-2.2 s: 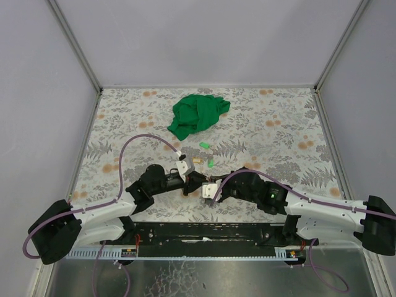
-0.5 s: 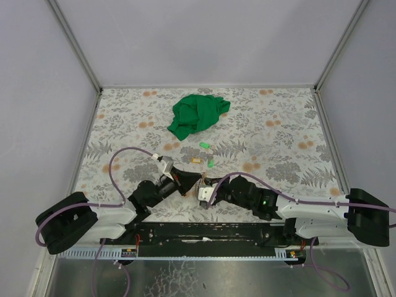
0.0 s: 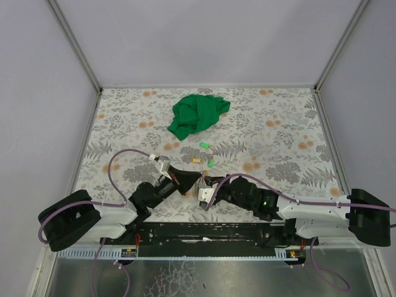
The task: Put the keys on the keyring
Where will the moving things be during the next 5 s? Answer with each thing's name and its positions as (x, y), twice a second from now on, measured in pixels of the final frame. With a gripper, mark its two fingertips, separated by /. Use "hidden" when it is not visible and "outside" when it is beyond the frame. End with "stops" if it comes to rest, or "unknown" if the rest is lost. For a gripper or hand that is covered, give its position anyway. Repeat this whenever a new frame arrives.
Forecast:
metal keyring with blue and yellow tags: (203, 181) (205, 184) (207, 185) (208, 185) (208, 187) (207, 187) (207, 187) (208, 187) (208, 186) (206, 184) (205, 183)
robot's left gripper: (199, 171)/(199, 171) (192, 167)/(195, 170) (195, 167)/(200, 172) (203, 168)/(206, 174) (207, 172)/(209, 179) (208, 178)/(209, 185) (207, 181)/(208, 183) (208, 181)/(208, 181) (207, 177)/(207, 177) (202, 174)/(204, 178) (197, 181)/(199, 185)
robot's right gripper: (205, 178)/(205, 178) (211, 178)/(211, 178) stops

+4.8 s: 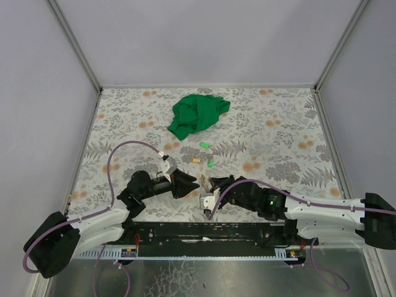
robot's left gripper: (197, 179)/(199, 184) (200, 183)/(202, 186) (202, 184)/(204, 186) (204, 186)/(205, 187) (205, 185)/(206, 186) (203, 187)/(204, 188) (204, 188)/(205, 189) (206, 188)/(206, 189) (207, 188)/(207, 188) (206, 185)/(207, 186) (205, 185)/(207, 186)

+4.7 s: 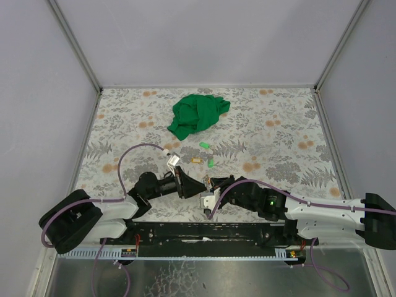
metal keyring with blue and yellow tags: (207, 182) (207, 182) (205, 181) (206, 181) (204, 179) (202, 175) (200, 172) (200, 171) (200, 171) (200, 171) (198, 178)
robot's left gripper: (205, 184)/(206, 186) (207, 184)/(208, 186) (206, 185)/(208, 186) (206, 184)/(207, 185) (203, 180)/(203, 180) (194, 177)/(195, 177) (195, 172)/(195, 172) stops
robot's right gripper: (211, 179)/(211, 179) (210, 180)/(210, 180) (208, 180)/(208, 180) (205, 180)/(205, 180) (206, 181)/(207, 176) (205, 182)/(209, 176) (199, 182)/(203, 179) (197, 179)/(199, 177) stops

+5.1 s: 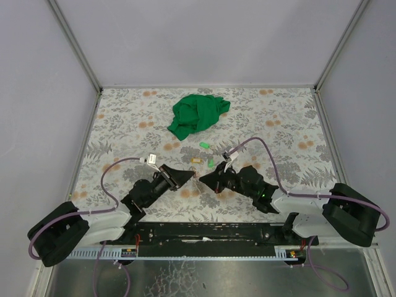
metal keyring with blue and yellow tags: (197, 180) (196, 185) (205, 181) (205, 182) (205, 184) stops
robot's left gripper: (192, 172)/(193, 171) (187, 171)/(191, 172) (199, 176)/(203, 180) (200, 176)/(202, 180) (203, 178)/(205, 181) (206, 181)/(207, 183) (207, 182)/(207, 182) (204, 178)/(204, 178) stops
robot's right gripper: (200, 178)/(200, 178) (205, 177)/(205, 177) (208, 176)/(208, 176) (211, 180)/(211, 180) (210, 181)/(210, 181) (209, 182)/(209, 182) (209, 183)/(209, 183) (214, 185)/(216, 179) (212, 183)/(214, 175) (209, 186)/(211, 176) (207, 186)/(208, 179)

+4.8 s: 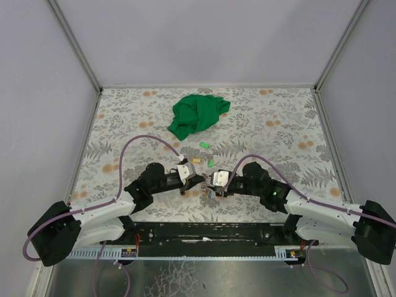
robot's left gripper: (205, 179)/(205, 179) (204, 176)/(204, 176) (204, 178)/(204, 178) (204, 180)/(204, 180) (204, 180)/(204, 180) (204, 179)/(204, 180) (198, 174)/(199, 178) (201, 182)/(202, 185) (202, 183)/(203, 187) stops
robot's right gripper: (208, 186)/(209, 177) (209, 193)/(208, 190) (209, 180)/(210, 176) (206, 178)/(206, 173) (205, 180)/(205, 177) (206, 178)/(206, 178) (207, 180)/(207, 180) (206, 184)/(206, 184) stops

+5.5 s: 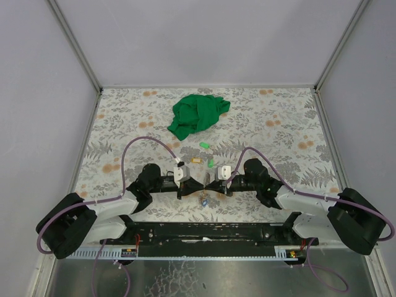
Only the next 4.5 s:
metal keyring with blue and yellow tags: (205, 187) (206, 187) (204, 179) (203, 177) (202, 176) (203, 176) stops
key with green tag: (207, 146) (207, 146) (207, 146) (207, 146) (206, 146) (206, 145) (211, 148) (226, 164) (244, 185) (245, 184)
robot's left gripper: (204, 185)/(204, 186) (204, 186)/(204, 186) (199, 174)/(199, 174) (199, 173)/(199, 173) (199, 175)/(199, 175) (199, 175)/(199, 175) stops
robot's right gripper: (205, 188)/(205, 188) (205, 190)/(205, 188) (207, 173)/(211, 164) (210, 158)/(216, 151) (211, 152)/(217, 147) (207, 148)/(211, 143) (212, 149)/(212, 149) (234, 161)/(234, 161) (242, 178)/(243, 178) (232, 167)/(236, 166)

